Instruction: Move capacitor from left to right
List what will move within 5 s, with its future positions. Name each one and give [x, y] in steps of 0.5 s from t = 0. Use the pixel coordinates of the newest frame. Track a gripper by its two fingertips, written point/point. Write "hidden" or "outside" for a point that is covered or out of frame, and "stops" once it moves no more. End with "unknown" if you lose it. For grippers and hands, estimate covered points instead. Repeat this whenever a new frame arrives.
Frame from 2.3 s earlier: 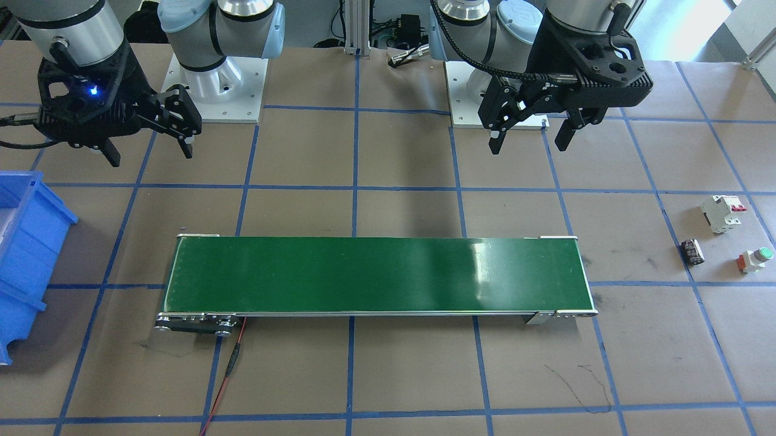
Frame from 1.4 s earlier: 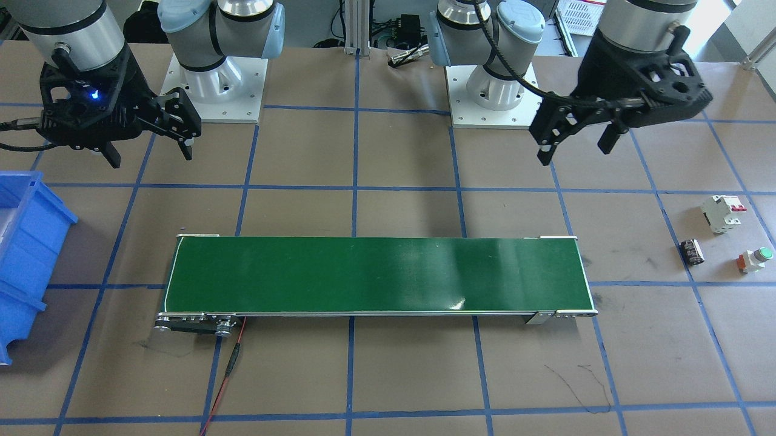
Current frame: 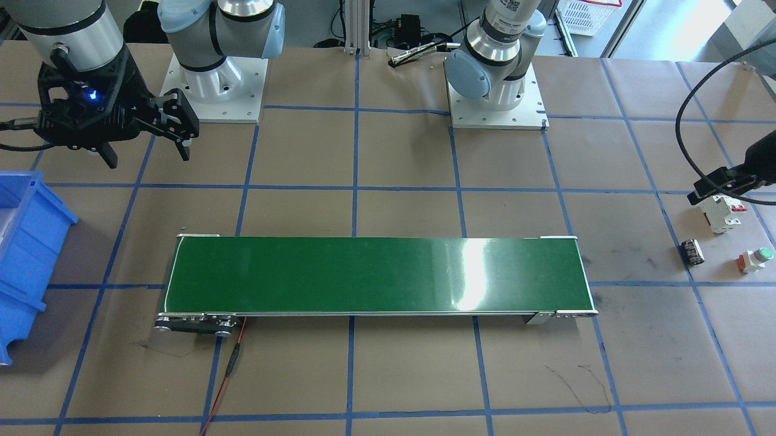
black cylindrical capacitor: [691, 252] [691, 252] [691, 252] [695, 246] [700, 238] [705, 230] [664, 241] [614, 256] [567, 269] [555, 268] [543, 267]
robot's left gripper: [728, 195]/[691, 202] [741, 236]/[699, 232] [720, 246]/[683, 241] [705, 244]/[673, 240] [692, 246]/[680, 245] [705, 233]/[692, 232] [674, 219]/[659, 218] [599, 235]/[582, 234] [570, 260]/[555, 258] [560, 263]/[545, 261] [550, 257]/[536, 256]
robot's right gripper: [187, 160]/[120, 166] [187, 160]/[120, 166] [187, 159]/[121, 166] [188, 160]/[122, 166] [188, 160]/[122, 166] [198, 166]/[135, 174] [234, 197]/[179, 209] [241, 235]/[190, 244] [249, 251]/[202, 253] [253, 265]/[207, 267] [253, 273]/[206, 275]

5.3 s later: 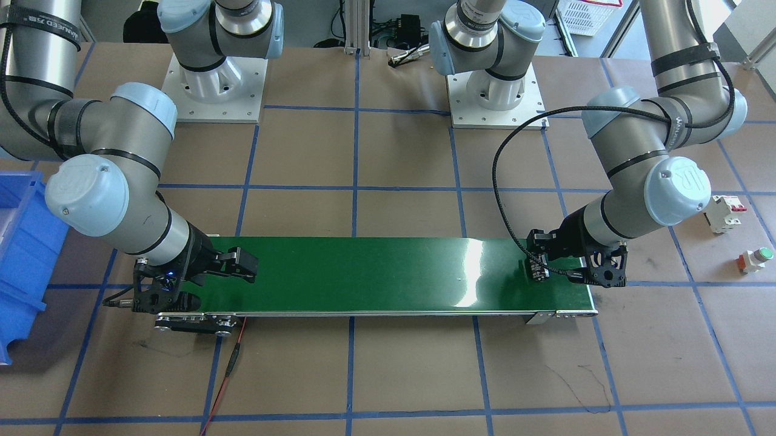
black cylindrical capacitor: [536, 266] [508, 265] [479, 264] [452, 265] [425, 265] [398, 265] [374, 265] [348, 265] [322, 265] [295, 265] [268, 265]
robot's left gripper: [544, 256]/[528, 255] [526, 252]/[488, 252] [533, 204]/[486, 208] [553, 151]/[496, 151] [572, 144]/[510, 143] [594, 137]/[525, 135] [586, 148]/[520, 147] [582, 159]/[518, 159] stops
robot's right gripper: [253, 278]/[206, 280] [254, 279]/[207, 281] [254, 273]/[207, 275] [255, 268]/[209, 271] [256, 266]/[210, 272] [257, 263]/[212, 268] [258, 264]/[214, 267] stops

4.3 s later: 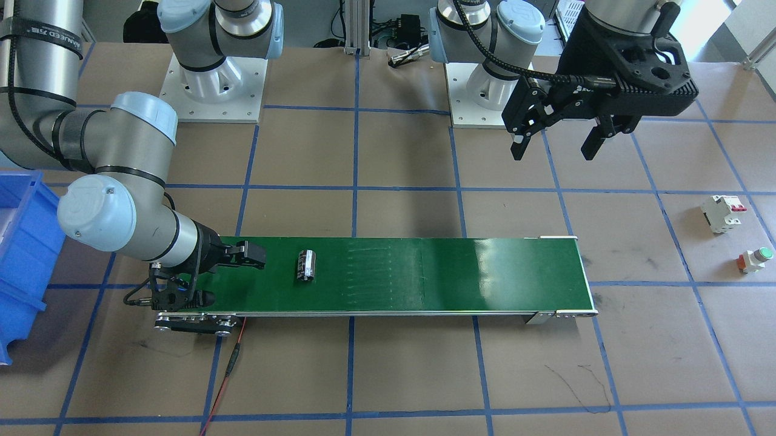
black cylindrical capacitor: [306, 265] [278, 265] [251, 265] [217, 263] [165, 254] [130, 248] hidden hidden hidden hidden hidden
robot's right gripper: [262, 264]/[218, 267] [262, 264]/[218, 267] [263, 255]/[220, 257] [240, 256]/[221, 258] [197, 259]/[181, 259] [101, 226]/[83, 227] outside outside outside outside outside

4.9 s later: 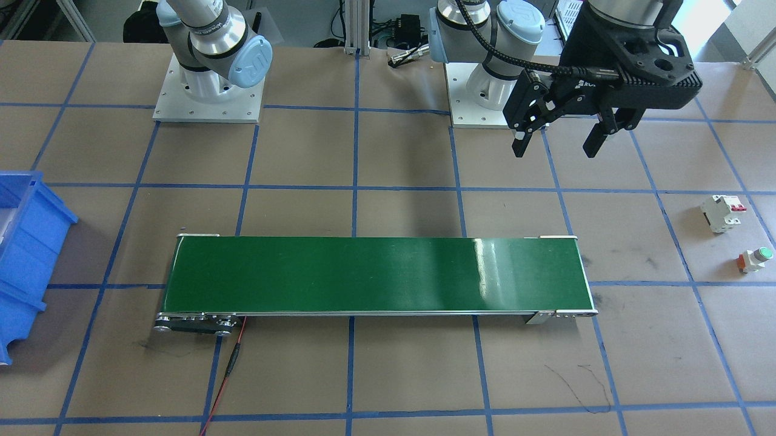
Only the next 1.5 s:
robot's right gripper: outside [2, 170]/outside [115, 159]/[49, 157] [216, 149]/[154, 151]

